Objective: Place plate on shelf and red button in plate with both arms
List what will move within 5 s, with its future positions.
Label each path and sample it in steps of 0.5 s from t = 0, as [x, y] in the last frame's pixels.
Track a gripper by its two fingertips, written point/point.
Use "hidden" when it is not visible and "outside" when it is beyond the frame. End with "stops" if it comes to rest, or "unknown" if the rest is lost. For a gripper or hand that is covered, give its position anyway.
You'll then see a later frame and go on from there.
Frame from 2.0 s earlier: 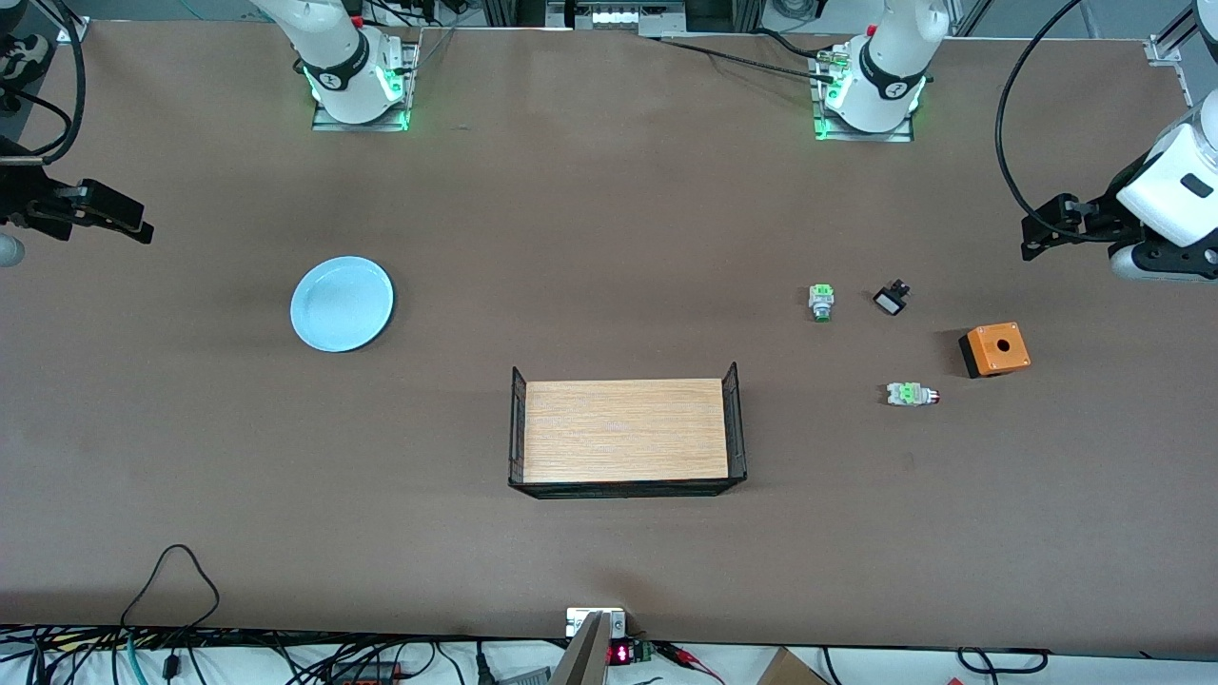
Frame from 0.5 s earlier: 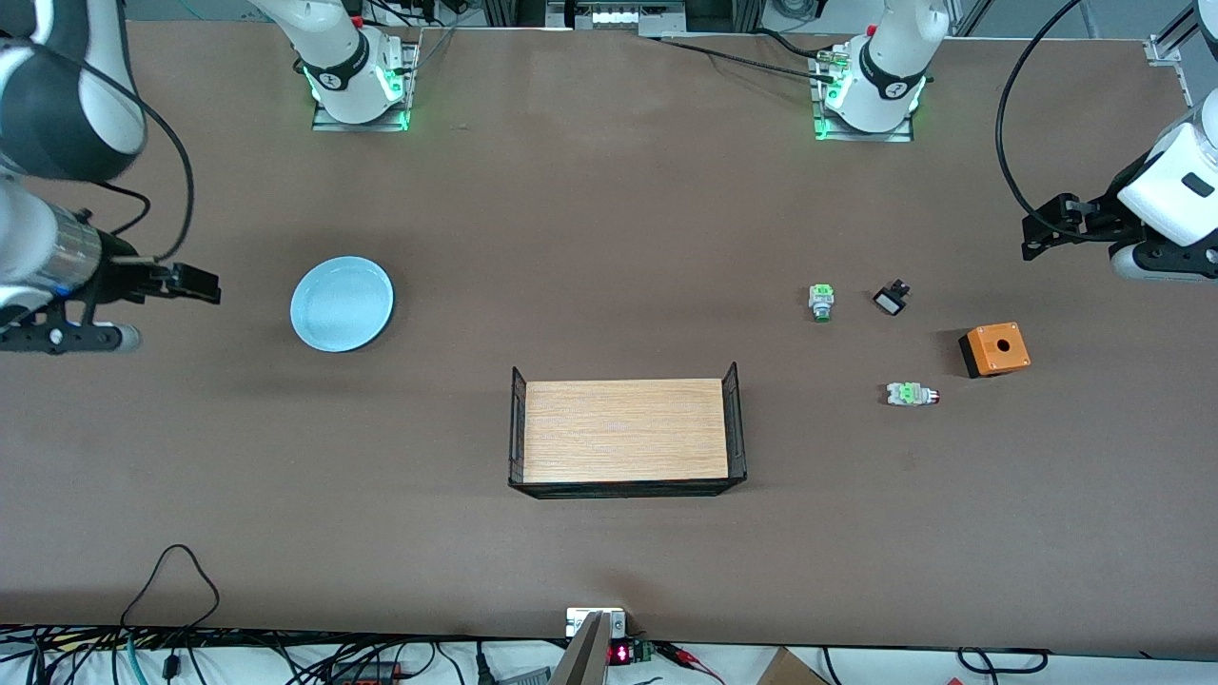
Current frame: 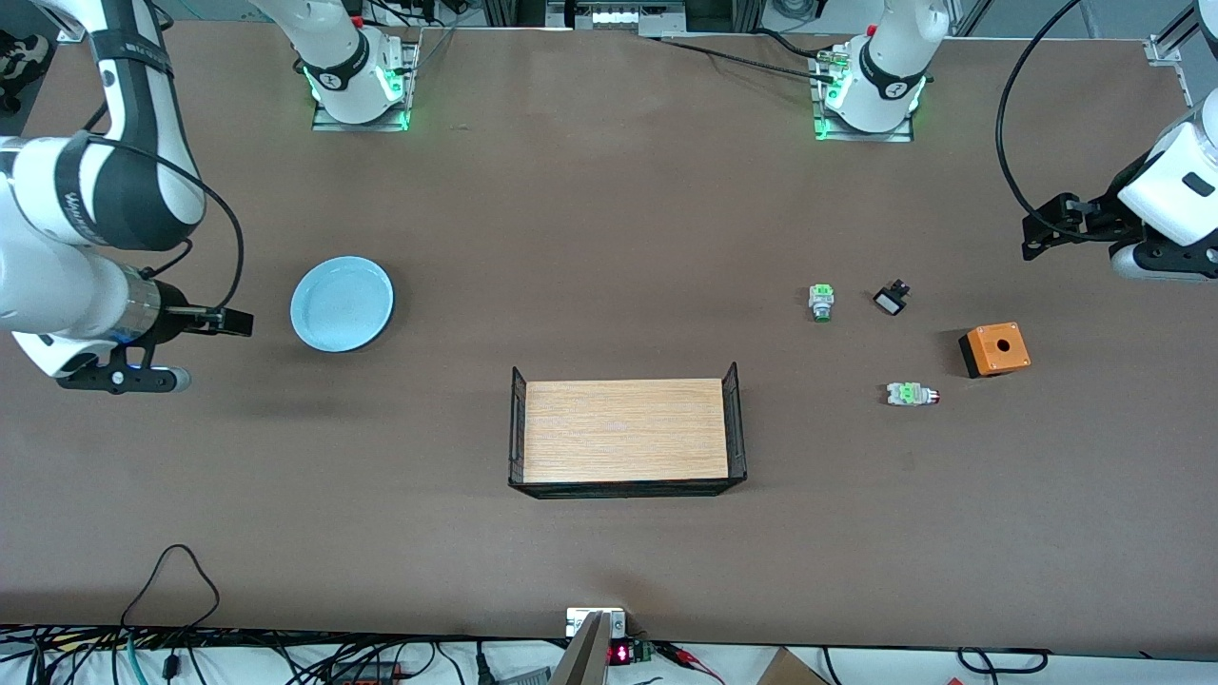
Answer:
light blue plate: [343, 304] [343, 304] [343, 304] [343, 304] [343, 303] [344, 303] [349, 305] [342, 311] [372, 308] [440, 309] [499, 319]
robot's right gripper: [182, 325]/[246, 330] [220, 326]/[277, 331] [238, 312]/[289, 315] [262, 296]/[310, 299] [274, 294]/[319, 296] [294, 295]/[306, 295] [301, 297]/[304, 297] [282, 305]/[284, 305] [314, 290]/[315, 290] [404, 257]/[405, 258] [464, 257]/[465, 258]

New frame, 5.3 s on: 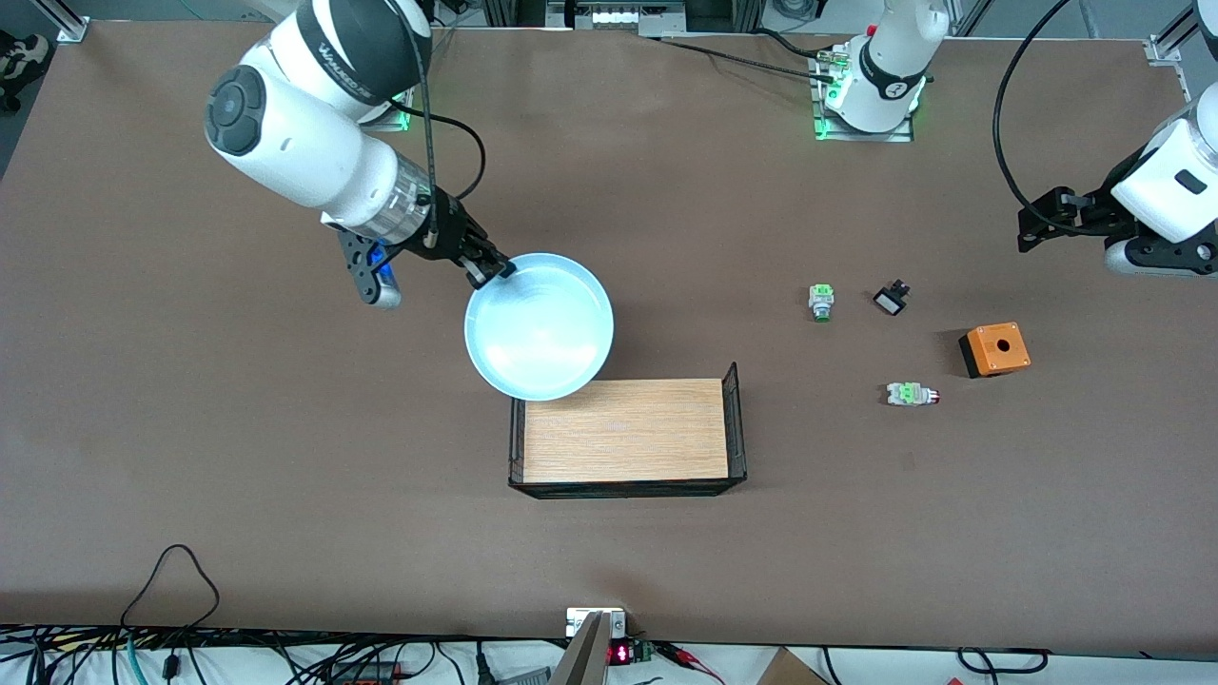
light blue plate: [539, 325] [580, 339] [599, 371] [604, 392] [605, 404] [607, 413] [616, 412] [620, 411] [616, 413] stops
robot's right gripper: [507, 270]/[508, 271] [548, 278]/[549, 279] [565, 322]/[566, 323] [573, 339]/[574, 340] [574, 351]/[575, 352] [575, 362]/[576, 363] [590, 360]/[590, 361] [587, 362]/[588, 363] [582, 365]/[583, 366] [578, 368]/[579, 369] [567, 354]/[587, 379]

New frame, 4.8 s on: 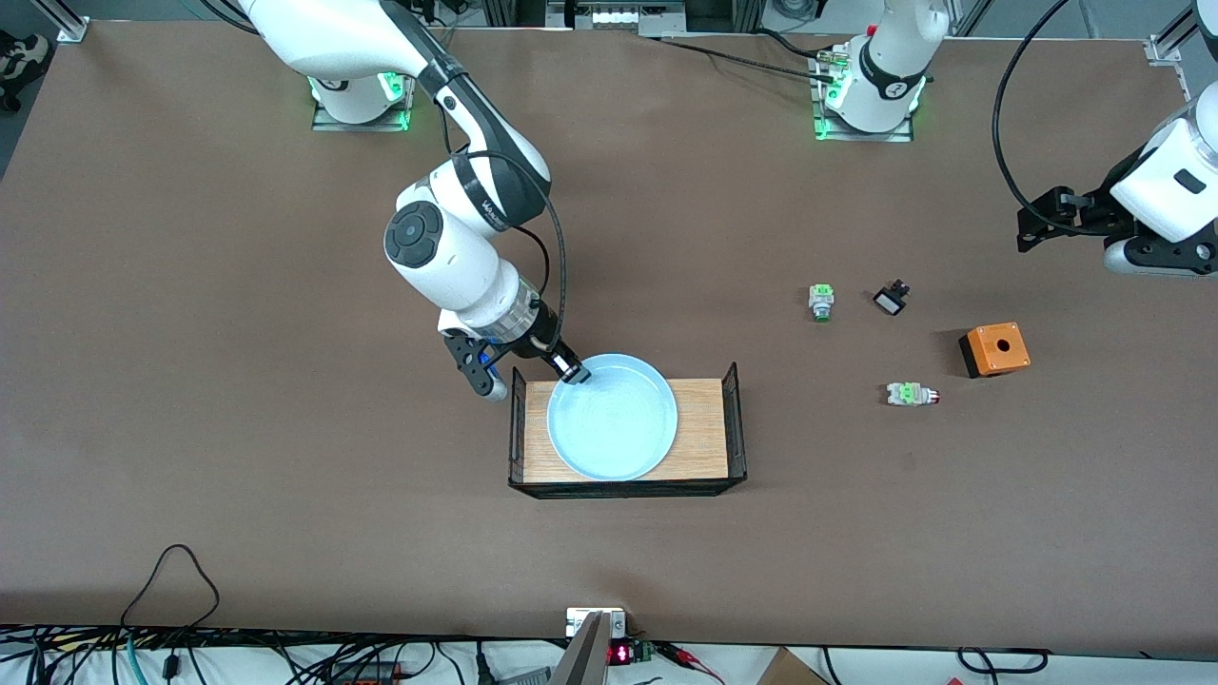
robot's left gripper: [1023, 245]/[1104, 250] [1023, 245]/[1104, 250] [1003, 242]/[1078, 255] [966, 285]/[1021, 321] [937, 330]/[967, 381] [911, 360]/[920, 411] [903, 363]/[910, 412] [902, 368]/[907, 409] [906, 385]/[908, 406] [902, 366]/[911, 388] [821, 338]/[841, 357]
robot's right gripper: [571, 362]/[584, 378] [539, 331]/[570, 372] [462, 303]/[499, 343] [347, 302]/[402, 327] [205, 309]/[271, 325] [75, 303]/[153, 309] [89, 294]/[164, 301] [96, 261]/[170, 268] [90, 260]/[166, 266] [82, 255]/[159, 260] [76, 251]/[154, 257]

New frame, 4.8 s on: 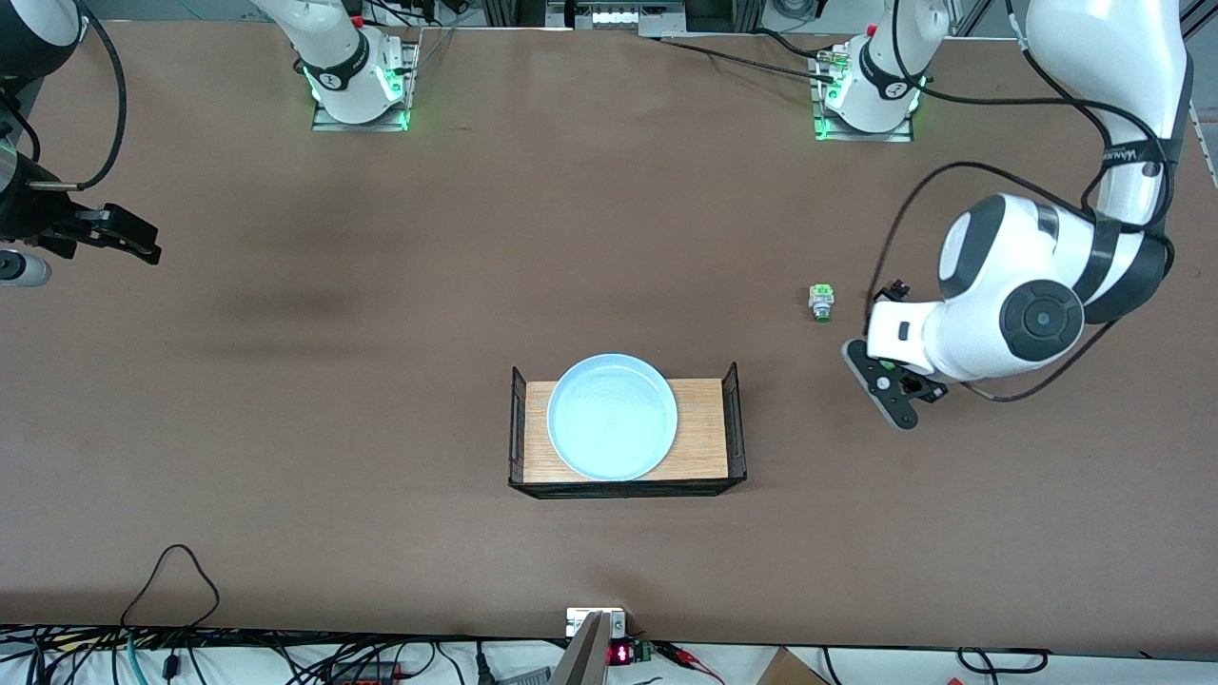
robot's left gripper: [867, 350]/[883, 371] [751, 322]/[775, 338] [659, 366]/[684, 380] [622, 399]/[646, 410] [618, 404]/[642, 415] [616, 405]/[651, 421] [629, 369]/[687, 395] [770, 314]/[840, 329] [876, 256]/[951, 270] [997, 238]/[1073, 248] [1024, 226]/[1103, 233]

